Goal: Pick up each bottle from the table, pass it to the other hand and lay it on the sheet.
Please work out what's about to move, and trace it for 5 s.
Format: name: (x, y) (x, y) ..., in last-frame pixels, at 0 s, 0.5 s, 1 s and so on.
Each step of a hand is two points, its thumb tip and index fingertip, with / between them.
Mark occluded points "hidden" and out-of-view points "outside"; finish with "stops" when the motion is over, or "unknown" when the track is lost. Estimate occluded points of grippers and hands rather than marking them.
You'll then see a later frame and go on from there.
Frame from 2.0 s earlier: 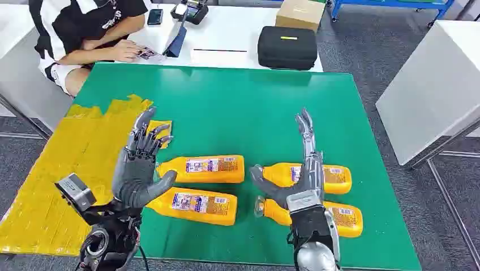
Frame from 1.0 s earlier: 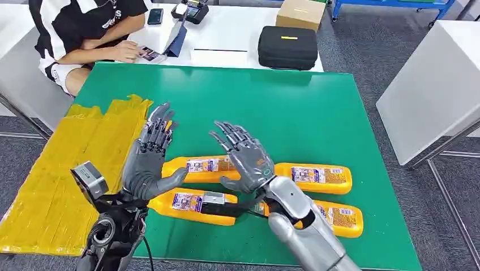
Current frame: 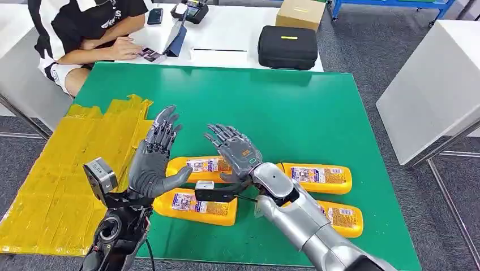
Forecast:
orange bottle with clear cap: (199, 169) (199, 169) (200, 170) (201, 170) (201, 171) (203, 165) (209, 150) (217, 129) (228, 100) (227, 89) (213, 92)
orange bottle with clear cap: (306, 178) (306, 178) (306, 178) (306, 178) (307, 179) (311, 181) (316, 181) stops
left robot hand: (190, 168)/(175, 106) (191, 167)/(175, 106) (190, 166)/(175, 106) (189, 165)/(174, 104) (187, 164)/(170, 102) (184, 164)/(166, 102) (183, 167)/(165, 104) (183, 167)/(166, 105) (181, 167)/(173, 105) (180, 161)/(183, 109) (178, 155)/(181, 109)
right robot hand: (221, 175)/(205, 135) (225, 182)/(210, 143) (228, 186)/(215, 147) (233, 187)/(221, 152) (237, 188)/(227, 155) (240, 184)/(232, 153) (242, 175)/(238, 142) (248, 162)/(250, 127) (253, 141)/(265, 106) (250, 135)/(267, 98) (239, 140)/(257, 101)
human hand on the left: (133, 40)/(143, 49) (132, 40)/(141, 49) (130, 40)/(135, 49) (134, 44)/(140, 52) (136, 48)/(144, 54) (137, 47)/(145, 54) (139, 48)/(150, 54) (136, 47)/(145, 53) (135, 42)/(142, 49) stops

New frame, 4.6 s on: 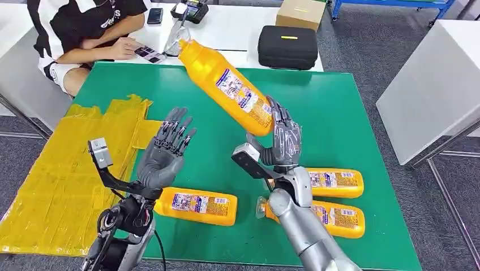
orange bottle with clear cap: (227, 88) (210, 94) (195, 103) (182, 118) (166, 131) (160, 136) (155, 141) (153, 139) (155, 135) (154, 133) (135, 123)
left robot hand: (180, 159)/(185, 109) (178, 154)/(181, 109) (177, 150)/(177, 110) (178, 147)/(174, 112) (176, 149)/(173, 112) (174, 149)/(169, 113) (171, 148)/(165, 113) (164, 144)/(152, 117) (157, 139)/(140, 124) (155, 136)/(139, 122) (143, 127)/(120, 115)
right robot hand: (249, 135)/(267, 97) (237, 141)/(254, 102) (226, 150)/(242, 110) (218, 163)/(230, 121) (209, 174)/(217, 130) (203, 180)/(211, 136) (198, 185)/(204, 142) (189, 195)/(193, 152) (181, 205)/(181, 165) (185, 201)/(185, 162) (190, 199)/(214, 139)
human hand on the left: (135, 40)/(143, 46) (138, 42)/(141, 48) (140, 44)/(143, 50) (140, 47)/(151, 53) (134, 40)/(142, 47) (134, 41)/(141, 49) (133, 42)/(140, 50) (133, 44)/(145, 52) (133, 45)/(142, 52) stops

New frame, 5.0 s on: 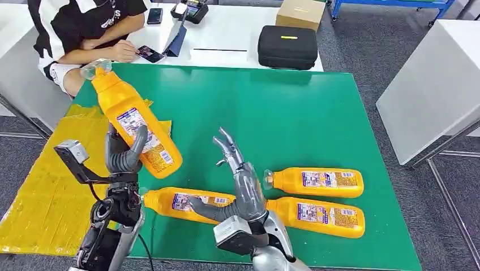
orange bottle with clear cap: (135, 123) (123, 114) (111, 104) (99, 95) (102, 111) (91, 119) (92, 132) (105, 144) (105, 135) (104, 127) (105, 128)
left robot hand: (143, 127)/(120, 115) (133, 121)/(115, 101) (123, 115)/(110, 87) (113, 109)/(104, 73) (113, 122)/(119, 89) (102, 129)/(109, 99) (102, 141)/(110, 113) (113, 154)/(122, 127) (114, 146)/(116, 121) (115, 137)/(110, 114) (120, 136)/(97, 103)
right robot hand: (190, 199)/(214, 139) (204, 190)/(236, 131) (218, 181)/(258, 123) (232, 171)/(280, 115) (234, 174)/(281, 118) (231, 177)/(277, 119) (226, 178)/(272, 120) (223, 180)/(267, 119) (223, 180)/(266, 117) (222, 179)/(265, 116) (220, 183)/(262, 120)

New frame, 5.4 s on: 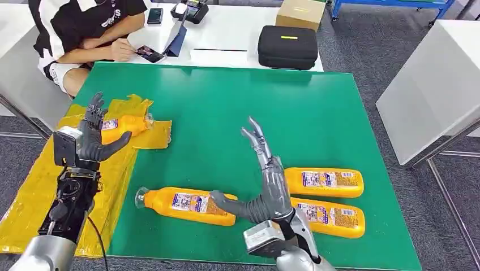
orange bottle with clear cap: (106, 130) (106, 130) (148, 70) stops
orange bottle with clear cap: (190, 205) (190, 205) (190, 205) (190, 205) (190, 205) (190, 205) (190, 205) (197, 192) (214, 162) (231, 132) (259, 112)
left robot hand: (130, 133)/(101, 94) (143, 140)/(119, 96) (151, 147)/(132, 97) (156, 147)/(136, 97) (158, 148)/(140, 97) (157, 148)/(139, 97) (159, 148)/(141, 97) (160, 149)/(143, 98) (163, 150)/(145, 99) (166, 151)/(148, 100) (175, 154)/(161, 102)
right robot hand: (211, 194)/(242, 130) (207, 228)/(205, 174) (211, 235)/(201, 183) (206, 228)/(194, 180) (202, 224)/(185, 180) (205, 225)/(187, 184) (210, 226)/(193, 187) (215, 216)/(204, 177) (225, 192)/(227, 153) (235, 169)/(250, 129) (250, 153)/(280, 114)
human hand on the left: (128, 41)/(136, 51) (92, 138)/(81, 148) (149, 87)/(159, 98) (134, 49)/(141, 59) (131, 43)/(136, 52) stops
human hand on the right: (83, 41)/(79, 49) (74, 55)/(79, 65) (76, 55)/(80, 65) (85, 43)/(83, 52) stops

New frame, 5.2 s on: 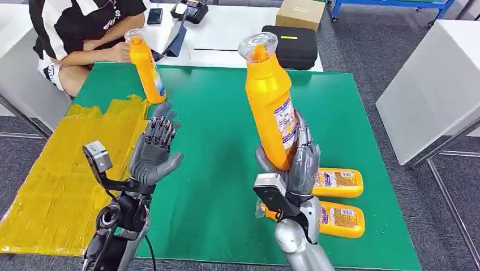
orange bottle with clear cap: (273, 106) (240, 119) (210, 135) (187, 150) (186, 152) (185, 153) (184, 154) (184, 155) (184, 154) (172, 141) (157, 126)
left robot hand: (181, 155)/(169, 103) (181, 156)/(173, 100) (180, 157)/(173, 100) (179, 158)/(173, 102) (179, 156)/(176, 105) (179, 155)/(178, 109) (178, 155)/(175, 115) (178, 156)/(173, 118) (178, 153)/(171, 117) (177, 144)/(160, 111) (177, 136)/(155, 105)
right robot hand: (258, 148)/(294, 111) (236, 160)/(263, 120) (216, 173)/(234, 130) (203, 184)/(212, 140) (204, 185)/(210, 140) (204, 185)/(209, 141) (204, 186)/(208, 142) (203, 189)/(211, 142) (204, 188)/(224, 135) (234, 194)/(241, 132) (274, 208)/(254, 135)

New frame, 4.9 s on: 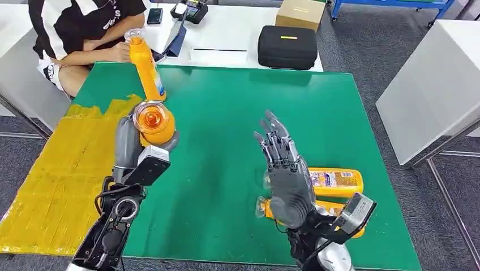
orange bottle with clear cap: (156, 126) (158, 130) (152, 142) (138, 149) (129, 152) (120, 155) (121, 151) (122, 155) (121, 160) (110, 148) (91, 127)
left robot hand: (177, 134)/(149, 105) (178, 146)/(176, 114) (173, 159)/(181, 132) (161, 162)/(168, 137) (153, 162)/(159, 136) (146, 163)/(151, 136) (147, 162)/(152, 134) (163, 160)/(157, 124) (178, 155)/(159, 106) (181, 161)/(159, 100) (179, 174)/(158, 103)
right robot hand: (272, 204)/(255, 133) (273, 214)/(256, 137) (269, 210)/(265, 136) (272, 209)/(269, 135) (272, 208)/(270, 135) (271, 208)/(270, 135) (270, 209)/(270, 135) (270, 208)/(271, 135) (271, 207)/(274, 137) (278, 198)/(284, 136) (287, 183)/(299, 132)
human hand on the left: (131, 44)/(136, 52) (131, 44)/(136, 52) (131, 44)/(136, 52) (131, 44)/(136, 52) (131, 44)/(136, 52) (131, 44)/(136, 52) (131, 44)/(136, 52) (131, 44)/(136, 52) (117, 44)/(122, 53) (100, 67)/(99, 79) (87, 104)/(74, 122)
human hand on the right: (85, 43)/(83, 52) (85, 43)/(83, 52) (85, 43)/(83, 52) (85, 43)/(83, 52) (85, 43)/(83, 52) (85, 43)/(83, 52) (85, 43)/(83, 52) (85, 43)/(83, 52) (85, 44)/(83, 53) (81, 49)/(82, 59) (74, 55)/(81, 65)

